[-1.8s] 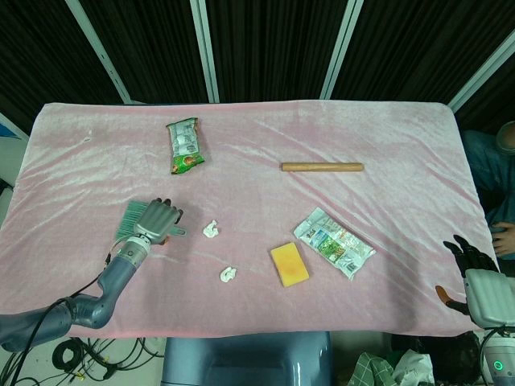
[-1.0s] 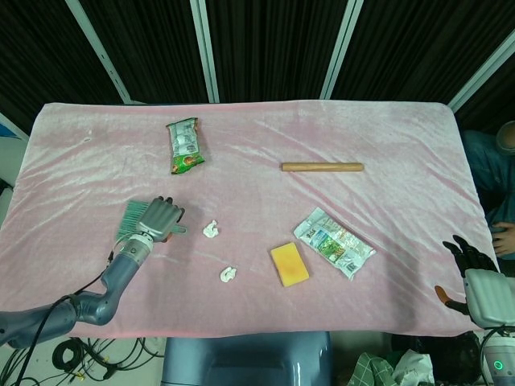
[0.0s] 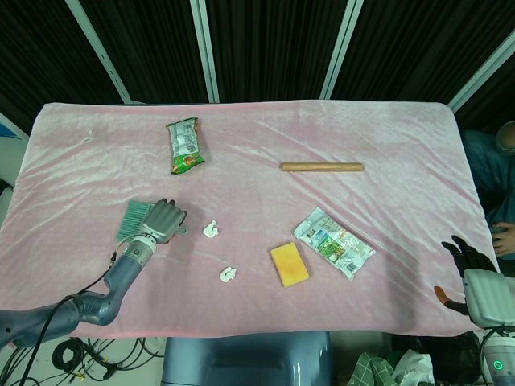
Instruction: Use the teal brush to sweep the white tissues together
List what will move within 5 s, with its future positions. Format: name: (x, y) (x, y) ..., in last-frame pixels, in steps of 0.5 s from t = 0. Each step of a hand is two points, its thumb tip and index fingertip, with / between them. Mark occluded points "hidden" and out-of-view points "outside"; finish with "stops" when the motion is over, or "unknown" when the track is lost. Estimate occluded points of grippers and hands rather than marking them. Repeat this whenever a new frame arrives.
teal brush: (147, 224) (148, 218) (156, 216) (180, 216) (204, 222) (221, 228) (227, 233) (247, 258) (254, 276) (248, 281) (235, 274)
left robot hand: (174, 234)/(182, 221) (172, 228)/(178, 216) (175, 220)/(177, 209) (193, 214)/(191, 202) (219, 223)/(219, 211) (237, 230)/(238, 218) (238, 229)/(238, 215) (255, 249)/(257, 234) (261, 266)/(264, 251) (254, 276)/(257, 262) (232, 270)/(235, 258)

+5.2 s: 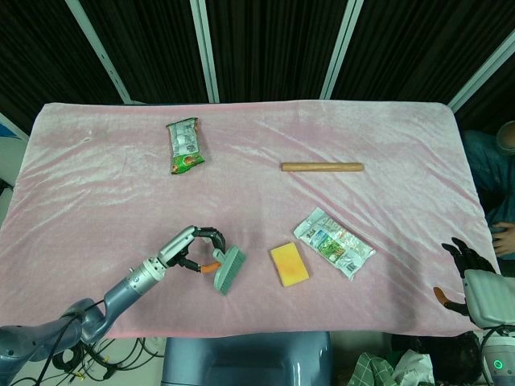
teal brush: (229, 268) (222, 258) (214, 230) (208, 223) (200, 212) (182, 198) (172, 204) (206, 222) (225, 230) (249, 250) (256, 285)
crumpled white tissue: (206, 235) (206, 235) hidden hidden (206, 235) (206, 235) (207, 235) (213, 239) (247, 258) hidden hidden
crumpled white tissue: hidden hidden (220, 253) (220, 253) (220, 253) (220, 253) (220, 253) (220, 253) (236, 275) (240, 280) (240, 280)
left robot hand: (220, 264)/(222, 253) (204, 246)/(203, 235) (193, 220)/(184, 221) (192, 216)/(183, 219) (189, 208)/(180, 212) (179, 200)/(173, 203) (179, 208)/(174, 208) (211, 218)/(203, 220) (220, 219)/(211, 221) (231, 228)/(220, 231) (239, 255)/(228, 256)
human hand: (492, 225)/(492, 236) (492, 225)/(492, 236) (505, 224)/(493, 236) (513, 225)/(499, 237) stops

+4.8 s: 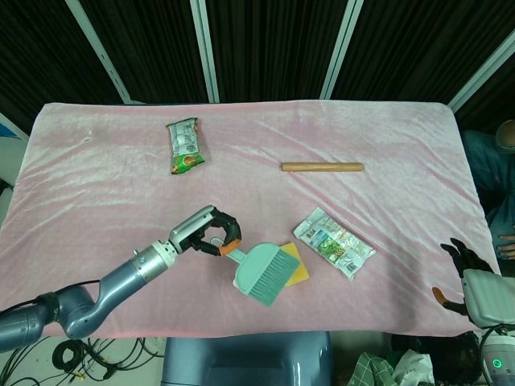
teal brush: (262, 271) (247, 306) (244, 298) (235, 276) (221, 251) (211, 229) (227, 241) (228, 260) (210, 244) (200, 227) (167, 211)
crumpled white tissue: hidden (255, 262) (255, 262) (252, 255) (246, 247) (231, 246) (226, 251) hidden hidden hidden (209, 224)
crumpled white tissue: (240, 280) (240, 280) (240, 280) hidden hidden (212, 249) (208, 244) (208, 244) hidden hidden hidden
left robot hand: (239, 240)/(228, 244) (239, 276)/(229, 274) (241, 274)/(231, 273) (230, 249)/(220, 249) (217, 222)/(207, 224) (208, 203)/(197, 207) (218, 212)/(206, 217) (219, 232)/(208, 235) (200, 220)/(191, 223) (192, 201)/(181, 207) (165, 189)/(155, 195)

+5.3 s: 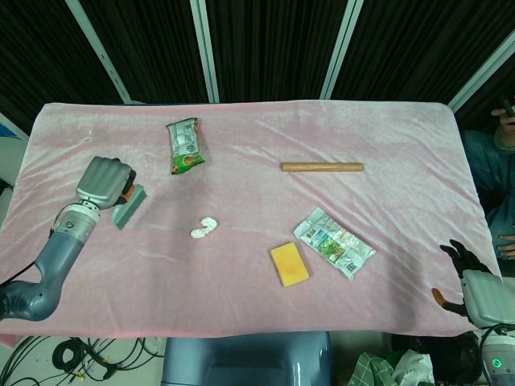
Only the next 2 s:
teal brush: (126, 203) hidden hidden (150, 224) (150, 224)
left robot hand: (133, 187)/(125, 192) (125, 199)/(120, 200) (144, 203)/(141, 196) (156, 218)/(168, 177) (125, 225)/(131, 179)

